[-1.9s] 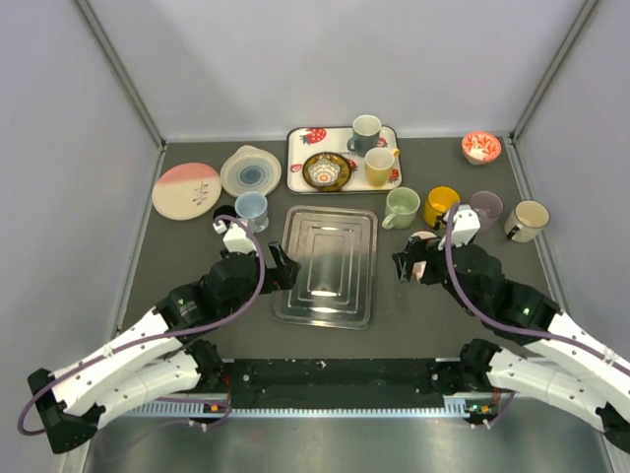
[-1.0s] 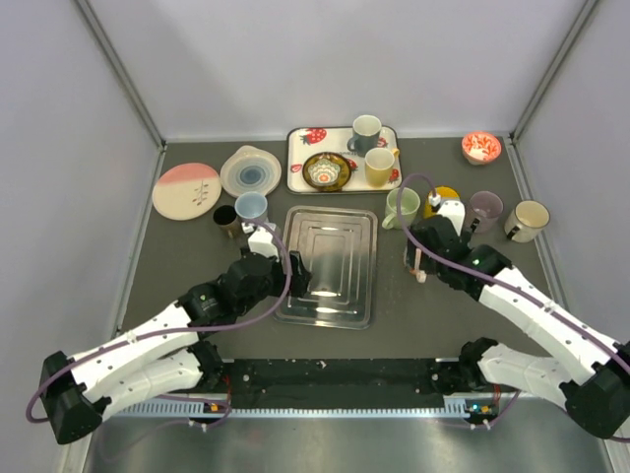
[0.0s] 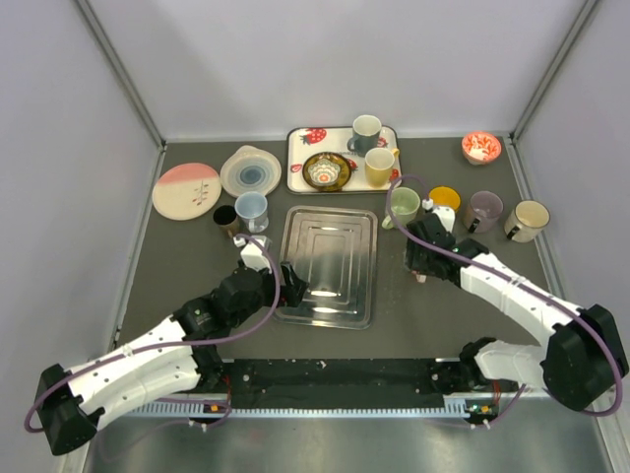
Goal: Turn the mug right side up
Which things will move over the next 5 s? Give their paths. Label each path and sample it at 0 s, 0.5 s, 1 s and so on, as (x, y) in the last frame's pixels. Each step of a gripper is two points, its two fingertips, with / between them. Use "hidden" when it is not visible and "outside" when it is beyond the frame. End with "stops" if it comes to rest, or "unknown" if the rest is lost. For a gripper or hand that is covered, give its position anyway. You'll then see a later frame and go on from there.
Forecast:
pink mug: (421, 252) (420, 252) (420, 252) (419, 255) (399, 248) (375, 238) (356, 228) (346, 223) stops
robot's left gripper: (279, 280)/(307, 283) (282, 281)/(308, 284) (284, 283)/(309, 286) (285, 285)/(310, 288) (285, 284)/(312, 285) (316, 273)/(332, 277) (340, 265)/(348, 271) (343, 245)/(348, 251) (347, 244)/(347, 245) stops
robot's right gripper: (412, 263)/(432, 266) (416, 267)/(430, 268) (421, 267)/(425, 268) (422, 270)/(424, 270) (422, 276)/(423, 276) (375, 245)/(376, 245) (361, 241)/(362, 241) (355, 249)/(355, 249) (356, 248)/(356, 248) (356, 249)/(356, 248) (355, 256)/(357, 254)

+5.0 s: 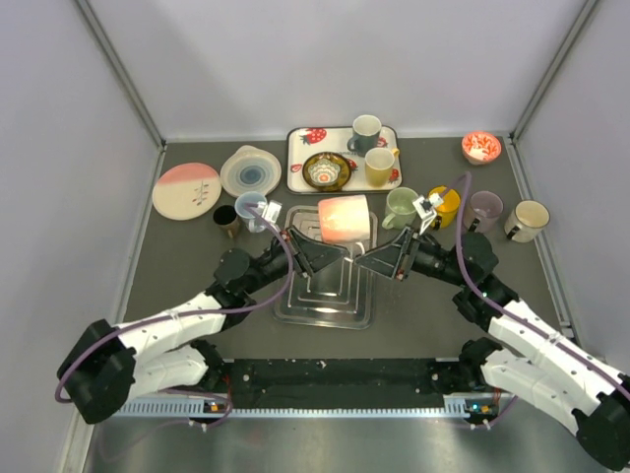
pink mug: (344, 220) (324, 223) (301, 213) (304, 216) stops
robot's left gripper: (346, 248)/(346, 248) (323, 248)/(325, 248) (291, 239)/(295, 240) (296, 242)/(299, 243) (294, 236)/(297, 237) (295, 236)/(298, 236) (288, 232)/(305, 234) (305, 226)/(325, 229) (289, 265)/(320, 268) (294, 283)/(322, 287) (297, 283)/(323, 286)
robot's right gripper: (355, 259)/(356, 257) (358, 267)/(362, 263) (374, 275)/(384, 273) (385, 280)/(397, 280) (389, 282)/(401, 281) (390, 281)/(402, 280) (391, 281)/(405, 280) (406, 245)/(432, 250) (434, 237)/(455, 244) (432, 218)/(450, 223) (433, 214)/(448, 217)

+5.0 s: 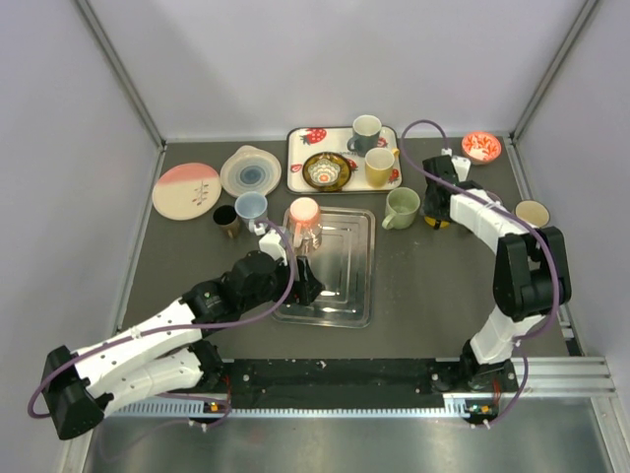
yellow mug with black handle: (441, 207) (442, 208) (445, 216) (430, 213) (378, 218) (367, 224) (365, 223) (373, 223) (373, 227) (363, 228) (343, 225)
robot's left gripper: (297, 282)/(323, 286) (301, 283)/(325, 287) (303, 282)/(327, 286) (322, 273)/(345, 275) (360, 265)/(368, 265) (370, 251)/(373, 253) (370, 247)/(372, 248) (374, 248)/(374, 248) (376, 249)/(376, 250) (353, 252)/(354, 253) (326, 239)/(329, 239)
robot's right gripper: (434, 214)/(448, 217) (441, 215)/(444, 216) (445, 225)/(448, 226) (432, 229)/(434, 230) (388, 237)/(389, 238) (380, 245)/(380, 245) (377, 246)/(378, 247) (380, 250)/(381, 250) (382, 253)/(383, 252) (376, 265)/(382, 262) (392, 267)/(404, 266)

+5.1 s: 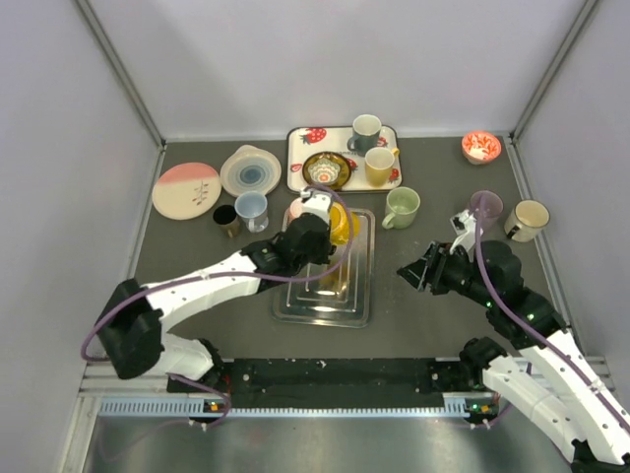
yellow mug with black handle: (338, 225) (350, 226) (350, 222) (344, 217) (342, 217) stops
robot's left gripper: (326, 243)/(329, 244) (334, 241)/(337, 241) (329, 238)/(332, 239) (329, 232)/(333, 233) (327, 230)/(340, 233) (320, 241)/(356, 248) (303, 280)/(332, 288) stops
robot's right gripper: (398, 270)/(411, 270) (407, 273)/(421, 273) (410, 275)/(424, 275) (411, 274)/(425, 274) (421, 267)/(439, 270) (456, 238)/(481, 249) (463, 230)/(483, 239) (466, 221)/(485, 230) (472, 217)/(483, 223) (476, 222)/(481, 224) (476, 224)/(479, 225)

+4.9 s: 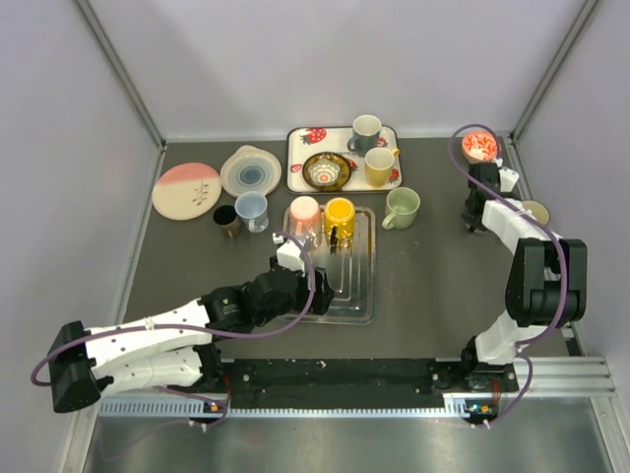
purple mug: (482, 212) (459, 216) (424, 214) (395, 213) (390, 216) (389, 216) (392, 215) (396, 217) (387, 219) (360, 219) (305, 240)
robot's left gripper: (305, 283)/(334, 292) (310, 278)/(339, 286) (339, 260)/(361, 269) (369, 256)/(384, 266) (376, 237)/(385, 245) (391, 241)/(393, 245) (394, 244)/(395, 246) (397, 246)/(397, 246) (389, 249)/(391, 250) (355, 243)/(357, 244) (294, 265)/(297, 266)
robot's right gripper: (477, 223)/(479, 224) (469, 223)/(472, 224) (425, 233)/(427, 234) (401, 235)/(402, 235) (398, 240)/(398, 240) (398, 240)/(398, 240) (399, 240)/(399, 239) (401, 243)/(402, 242) (397, 253)/(399, 250) (397, 257)/(403, 251) (403, 258)/(413, 255)

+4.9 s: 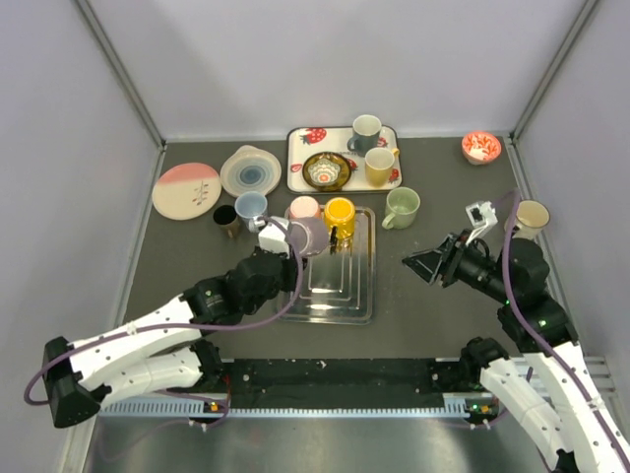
purple mug: (305, 238) (301, 256) stops
light green mug: (402, 208) (402, 208) (402, 208) (402, 208) (402, 208) (402, 208) (402, 208) (402, 208) (403, 206) (409, 204) (414, 209)
robot's left gripper: (296, 261)/(300, 262) (290, 279)/(293, 280) (296, 278)/(299, 278) (291, 269)/(294, 269) (281, 267)/(298, 269) (291, 274)/(309, 276) (280, 279)/(298, 278) (278, 280)/(295, 279) (279, 281)/(294, 280) (281, 281)/(295, 281) (288, 278)/(301, 277)
robot's right gripper: (402, 258)/(412, 255) (410, 262)/(422, 262) (411, 262)/(424, 262) (412, 261)/(425, 261) (416, 260)/(434, 262) (406, 244)/(428, 249) (387, 220)/(409, 228) (384, 211)/(403, 220) (394, 217)/(403, 220) (405, 220)/(408, 221) (414, 223)/(417, 224)

